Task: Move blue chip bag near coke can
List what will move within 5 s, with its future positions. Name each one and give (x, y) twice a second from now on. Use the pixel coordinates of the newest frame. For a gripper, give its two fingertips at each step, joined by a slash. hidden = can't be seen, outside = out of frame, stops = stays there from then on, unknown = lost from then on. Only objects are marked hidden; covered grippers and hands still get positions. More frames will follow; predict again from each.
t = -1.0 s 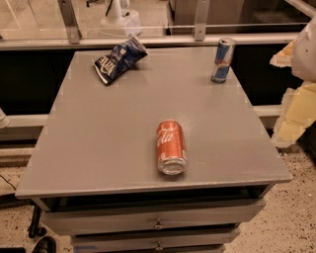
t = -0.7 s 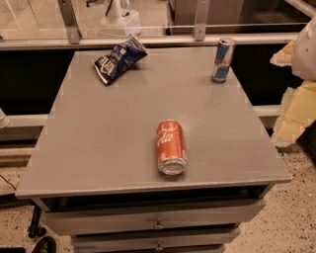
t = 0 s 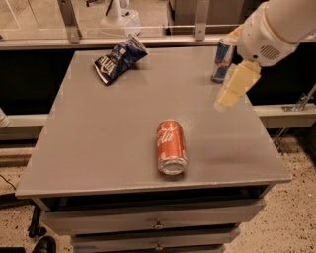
blue chip bag: (119, 60) (119, 60) (119, 60) (119, 60) (119, 60) (119, 60) (119, 60) (119, 60) (117, 58) (120, 55) (123, 52)
robot gripper: (218, 107)/(222, 41) (182, 89)/(193, 28) (146, 70)/(163, 16) (145, 71)/(163, 17) (139, 72)/(159, 21) (131, 73)/(152, 26) (125, 76)/(145, 33) (123, 72)/(140, 34) (125, 61)/(135, 40) (130, 53)/(136, 39) (134, 44)/(138, 37)

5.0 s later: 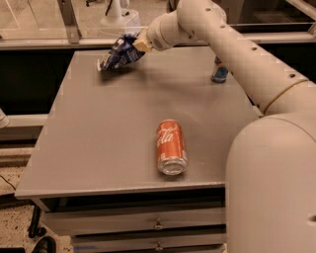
blue chip bag: (123, 52) (132, 52) (141, 52) (147, 69) (153, 86) (156, 100) (156, 106) (153, 114) (152, 117) stops
robot gripper: (134, 44)/(138, 37) (143, 42)/(147, 37) (152, 40)/(157, 36) (160, 57)/(164, 51) (168, 73)/(172, 65) (174, 86)/(178, 78) (175, 94)/(179, 85) (171, 104)/(179, 85) (170, 120)/(188, 75) (194, 103)/(219, 51) (217, 85)/(250, 28)

